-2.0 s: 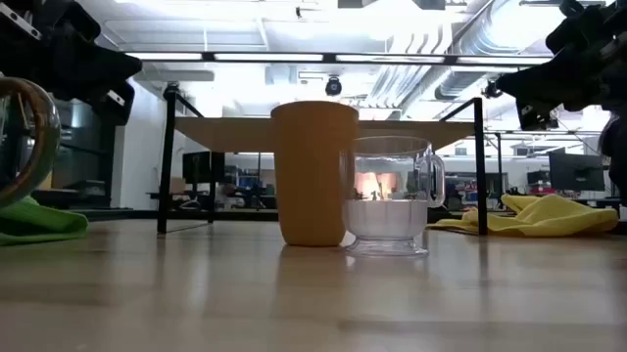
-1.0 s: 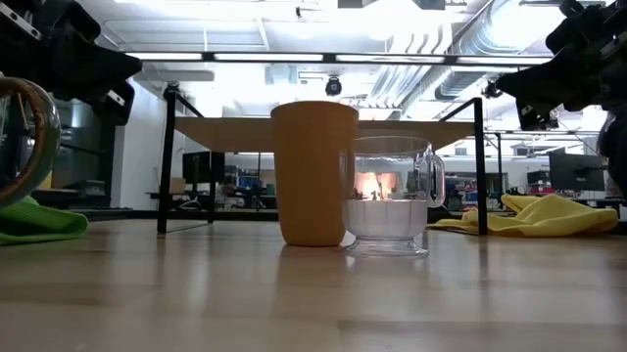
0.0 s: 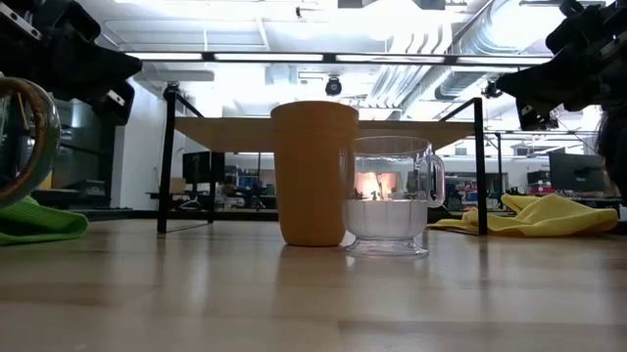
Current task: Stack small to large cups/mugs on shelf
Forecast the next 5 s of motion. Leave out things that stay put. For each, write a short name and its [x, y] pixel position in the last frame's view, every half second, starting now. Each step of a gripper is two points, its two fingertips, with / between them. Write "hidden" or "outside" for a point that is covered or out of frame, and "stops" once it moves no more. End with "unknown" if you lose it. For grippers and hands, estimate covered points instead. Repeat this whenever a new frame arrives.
robot's left gripper: [140, 65]/[139, 65] [140, 65]/[139, 65] [140, 65]/[139, 65] [140, 62]/[140, 62] outside outside outside [290, 12]/outside [263, 110]/[285, 102] [281, 130]/[304, 122] [281, 140]/[303, 133]

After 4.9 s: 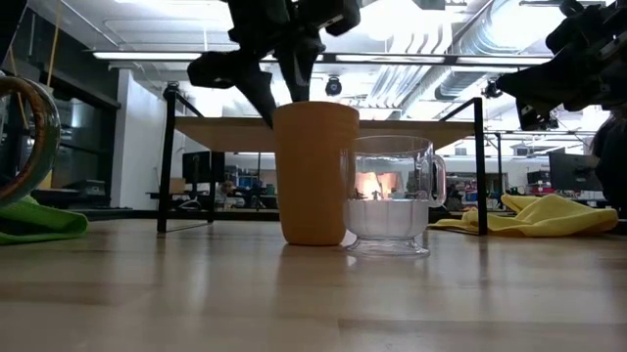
tall orange cup: [315, 172] [317, 171] [320, 171] [319, 171] [307, 146] [308, 66] hidden hidden hidden hidden hidden
robot's left gripper: [281, 136]/[304, 129] [284, 145]/[306, 138] [288, 143]/[300, 140] [293, 142]/[294, 142] [281, 130]/[281, 129] [278, 55]/[278, 55] outside outside outside outside outside

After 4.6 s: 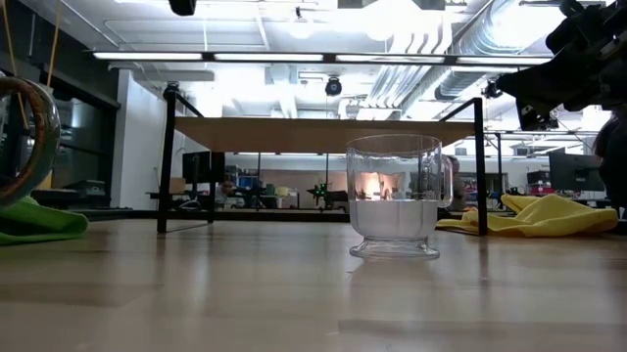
tall orange cup: hidden hidden hidden [246, 77] [228, 94] [231, 95] [232, 95] stops
robot's left gripper: outside outside [232, 1]/[232, 1] [226, 65]/[226, 65] [209, 82]/[209, 82] [213, 86]/[213, 86] [212, 87]/[216, 86] [208, 88]/[220, 84] [208, 88]/[223, 82] [211, 83]/[225, 75] [212, 68]/[226, 60]

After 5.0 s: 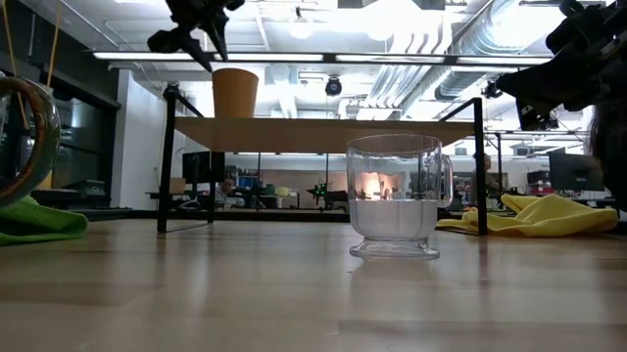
robot's left gripper: [212, 68]/[226, 60] outside outside outside outside outside outside outside outside outside outside
robot's right gripper: [494, 85]/[494, 85] [494, 85]/[494, 85] [494, 85]/[494, 85] [494, 85]/[494, 85] [494, 84]/[494, 84] [494, 65]/[494, 65] outside outside outside outside outside

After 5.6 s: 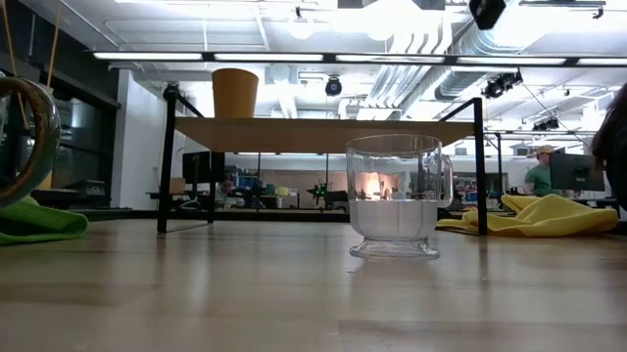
robot's right gripper: outside outside outside/[522, 3] outside outside outside outside outside outside outside outside

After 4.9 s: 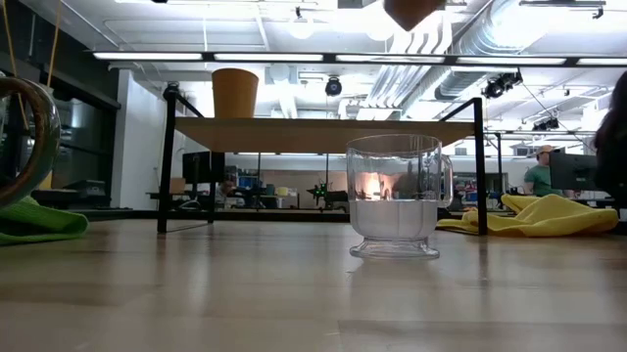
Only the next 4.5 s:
small reddish-brown cup: [418, 2] [365, 9] [348, 6] [340, 5] [333, 4] [328, 4] [329, 3] [329, 3] [334, 2] [340, 5]

